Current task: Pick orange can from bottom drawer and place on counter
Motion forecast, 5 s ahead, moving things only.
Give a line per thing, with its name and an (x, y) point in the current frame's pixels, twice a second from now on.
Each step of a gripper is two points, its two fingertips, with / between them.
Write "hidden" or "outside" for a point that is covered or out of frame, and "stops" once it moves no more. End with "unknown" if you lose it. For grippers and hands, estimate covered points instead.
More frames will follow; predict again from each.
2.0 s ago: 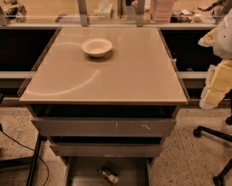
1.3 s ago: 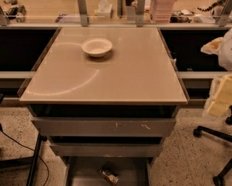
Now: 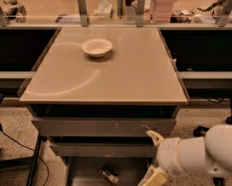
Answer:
gripper with yellow fingers: (147, 132)/(139, 185) (142, 143)/(133, 185) (139, 147)/(130, 185) (139, 150)/(127, 185) (135, 153)/(119, 185) (133, 158)/(118, 185) (133, 159)/(119, 185) (122, 161)/(109, 185) (117, 161)/(105, 185) (118, 161)/(104, 185) (119, 161)/(103, 185)

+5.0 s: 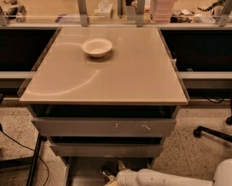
orange can: (109, 176) (109, 176) (109, 175) (109, 175) (109, 175) (108, 175) (107, 175) (108, 175) (111, 175) (115, 175) (117, 172)
gripper with yellow fingers: (119, 161)/(103, 185) (120, 162)/(102, 185) (119, 163)/(101, 185) (118, 163)/(101, 185) (115, 167)/(102, 184) (111, 170)/(103, 181) (110, 171)/(104, 180) (110, 171)/(105, 179) (115, 170)/(109, 180) (118, 170)/(113, 181) (120, 167)/(115, 178)

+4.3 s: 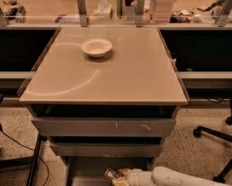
orange can: (114, 175) (116, 173) (118, 171) (117, 166) (112, 157) (110, 154) (105, 147) (97, 137) (94, 131) (90, 119) (86, 106)
gripper with yellow fingers: (118, 171)/(112, 181) (120, 168)/(114, 179) (121, 166)/(116, 177) (121, 160)/(115, 172) (115, 150)/(109, 163) (113, 147)/(108, 160) (108, 139)/(103, 154) (101, 129)/(96, 146) (98, 123)/(92, 141) (94, 109)/(89, 130) (90, 95)/(86, 119)

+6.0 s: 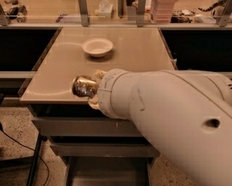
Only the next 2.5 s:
orange can: (89, 87) (98, 85) (107, 82) (109, 77) (110, 75) (110, 78)
gripper with yellow fingers: (95, 74)/(89, 102) (103, 73)/(98, 97) (111, 72)/(107, 93) (114, 66)/(110, 86) (115, 64)/(110, 84) (113, 63)/(109, 86)

